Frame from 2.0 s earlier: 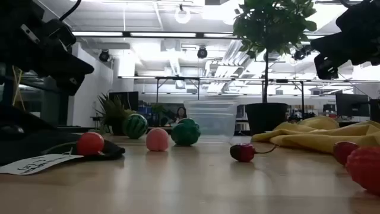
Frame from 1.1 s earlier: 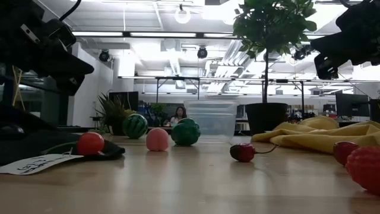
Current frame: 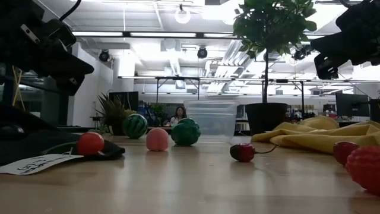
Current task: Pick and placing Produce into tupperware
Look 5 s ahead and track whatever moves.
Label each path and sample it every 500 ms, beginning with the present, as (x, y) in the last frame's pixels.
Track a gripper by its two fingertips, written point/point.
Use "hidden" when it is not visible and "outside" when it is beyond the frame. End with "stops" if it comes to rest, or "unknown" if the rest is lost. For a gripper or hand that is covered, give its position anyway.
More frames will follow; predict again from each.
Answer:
robot's right gripper: (312, 45)/(312, 45) (312, 45)/(312, 45) (312, 45)/(312, 45) (312, 31)/(312, 31) (299, 32)/(299, 32) outside outside outside outside outside outside

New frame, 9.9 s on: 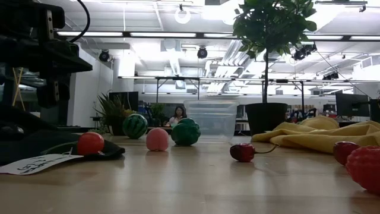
robot's right gripper: outside outside outside outside outside outside outside outside outside outside (205, 35)/(207, 34)

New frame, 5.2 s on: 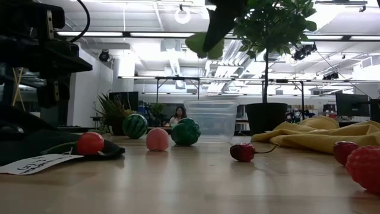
light green toy lettuce leaf: (205, 45) (210, 55) (220, 70) (216, 79) (213, 87) (210, 93) (208, 101) (208, 102) (208, 102) (210, 105) (214, 115)
robot's right gripper: (204, 51)/(208, 48) (210, 60)/(217, 56) (216, 77)/(225, 71) (215, 91)/(225, 84) (206, 92)/(218, 87) (203, 99)/(216, 94) (199, 106)/(213, 101) stops

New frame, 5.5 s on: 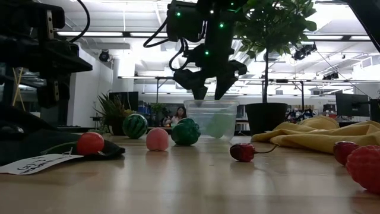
robot's right gripper: (198, 107)/(215, 102) (197, 108)/(215, 103) (194, 107)/(212, 103) (180, 83)/(199, 83) (190, 59)/(211, 62) (231, 41)/(253, 45) (296, 28)/(317, 36) (329, 61)/(354, 70) (305, 89)/(334, 98) (301, 107)/(330, 111) (297, 118)/(326, 121)

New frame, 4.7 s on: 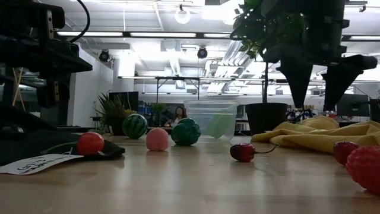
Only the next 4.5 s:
robot's right gripper: (297, 110)/(326, 113) (300, 122)/(329, 125) (305, 133)/(331, 135) (309, 134)/(330, 135) (308, 137)/(328, 139) (311, 139)/(327, 140) (316, 140)/(324, 140) (318, 140)/(322, 140) (311, 131)/(315, 132) (295, 120)/(298, 121)

